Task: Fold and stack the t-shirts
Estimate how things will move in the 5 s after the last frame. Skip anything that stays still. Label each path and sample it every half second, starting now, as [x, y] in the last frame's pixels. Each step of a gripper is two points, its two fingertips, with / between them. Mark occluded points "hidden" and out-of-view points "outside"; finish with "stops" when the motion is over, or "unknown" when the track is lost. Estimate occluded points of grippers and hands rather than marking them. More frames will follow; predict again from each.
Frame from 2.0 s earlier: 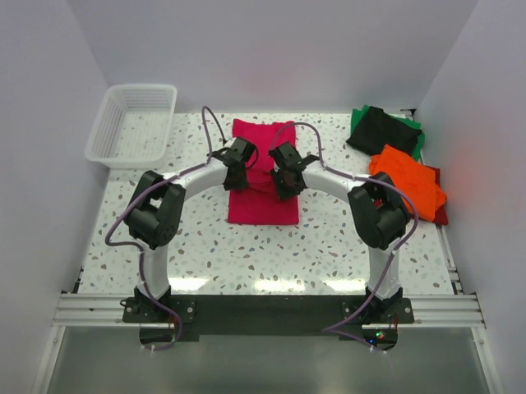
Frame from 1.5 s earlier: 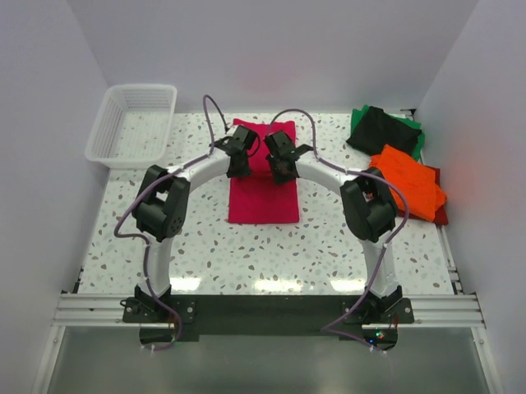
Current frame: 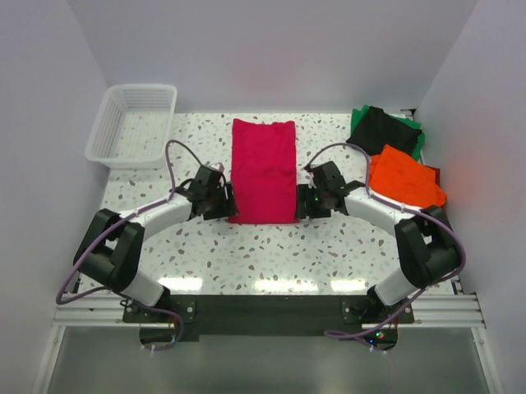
crimson t-shirt: [264, 172] [264, 172] [264, 174] [263, 188] [265, 209] [265, 212] [263, 206] [261, 200] [262, 197] [259, 195] [257, 194]
robot's left gripper: [222, 215]/[238, 213] [229, 217]/[239, 214] [233, 218]/[233, 218] [231, 230]/[231, 230] [233, 261]/[233, 261] [234, 250]/[234, 250] [226, 239]/[226, 239] [225, 211]/[225, 211] [228, 188]/[228, 188] [221, 177]/[221, 177] [221, 172]/[221, 172]
robot's right gripper: [295, 217]/[309, 216] [290, 215]/[301, 215] [294, 221]/[294, 221] [298, 235]/[298, 235] [303, 259]/[303, 259] [311, 250]/[311, 250] [305, 222]/[305, 222] [302, 196]/[302, 196] [302, 181]/[302, 181] [296, 172]/[296, 172] [293, 169]/[293, 169]

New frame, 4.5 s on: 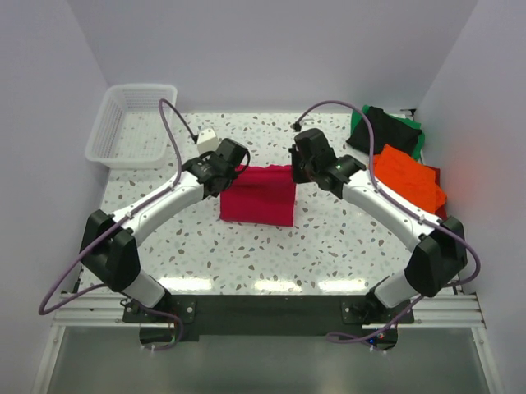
crimson t-shirt: [259, 195] [257, 194] [256, 191] [253, 191] [250, 200] [252, 201] [254, 199] [254, 195] [254, 190] [253, 186] [253, 184]
robot's left gripper: [221, 176]/[221, 176] [221, 172]/[221, 172] [222, 165]/[222, 165] [211, 175]/[211, 175] [200, 222]/[200, 222] [202, 224]/[202, 224] [215, 196]/[215, 196] [226, 170]/[226, 170] [226, 165]/[226, 165] [224, 156]/[235, 152] [214, 143]/[232, 138]
robot's right gripper: [295, 172]/[295, 172] [293, 169]/[293, 169] [294, 164]/[294, 164] [291, 182]/[291, 182] [284, 231]/[284, 231] [285, 232]/[285, 232] [291, 204]/[291, 204] [291, 176]/[291, 176] [289, 164]/[289, 164] [287, 160]/[293, 160] [294, 157]/[301, 157]

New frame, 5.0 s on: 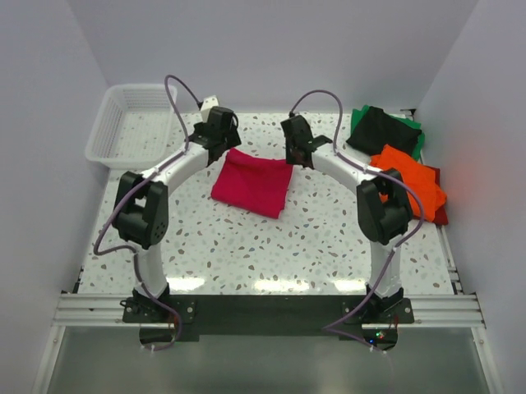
robot's left gripper: [214, 144]/[232, 138] [221, 151]/[230, 149] [232, 159]/[232, 159] [235, 160]/[235, 160] [238, 155]/[238, 155] [241, 137]/[241, 137] [238, 140]/[238, 140] [237, 157]/[238, 157] [236, 164]/[238, 164] [240, 149]/[243, 148] [236, 154]/[240, 153]
robot's right gripper: [294, 158]/[300, 158] [286, 161]/[291, 161] [272, 164]/[277, 164] [271, 172]/[274, 172] [276, 167]/[279, 167] [284, 166]/[287, 166] [287, 163]/[289, 163] stops

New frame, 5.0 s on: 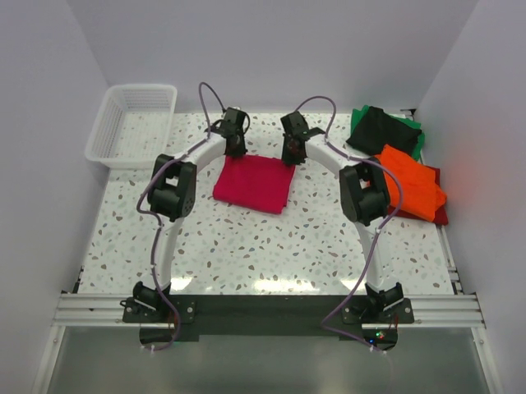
crimson t-shirt: [255, 183] [253, 180] [251, 178] [250, 176] [250, 176] [250, 176] [250, 179] [271, 184] [317, 191] [353, 185] [389, 180]
robot's left gripper: [236, 154]/[240, 153] [231, 151]/[236, 151] [217, 131]/[227, 129] [205, 148]/[218, 144] [201, 149]/[212, 143] [193, 148]/[203, 142] stops
robot's right gripper: [288, 163]/[290, 163] [295, 154]/[297, 154] [291, 158]/[303, 158] [281, 170]/[294, 174] [277, 170]/[289, 174] [270, 168]/[279, 172] [272, 176]/[272, 176] [297, 180]/[297, 180] [345, 178]/[345, 178] [389, 169]/[390, 169] [413, 164]/[413, 164]

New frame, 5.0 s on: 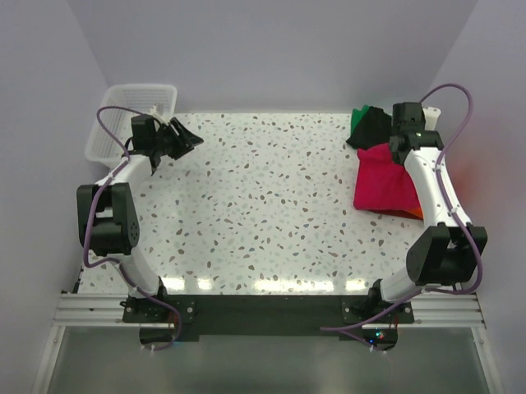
crimson t-shirt: [390, 180] [399, 175] [391, 185] [392, 187] [394, 189] [399, 191] stops
robot's left gripper: [194, 147]/[202, 140] [196, 149]/[204, 142] [196, 149]/[204, 143] [197, 151]/[206, 144] [198, 151]/[206, 145] [198, 151]/[206, 145] [203, 150]/[212, 145] [211, 155]/[221, 150] [214, 154]/[229, 149] [213, 151]/[235, 148] [210, 159]/[233, 157]
robot's right gripper: [413, 164]/[414, 164] [425, 158]/[425, 158] [417, 175]/[418, 175] [415, 184]/[415, 184] [433, 190]/[433, 190] [428, 192]/[440, 197] [439, 182]/[451, 188] [414, 176]/[427, 183] [395, 165]/[411, 171] [354, 167]/[375, 171] [320, 173]/[349, 174]

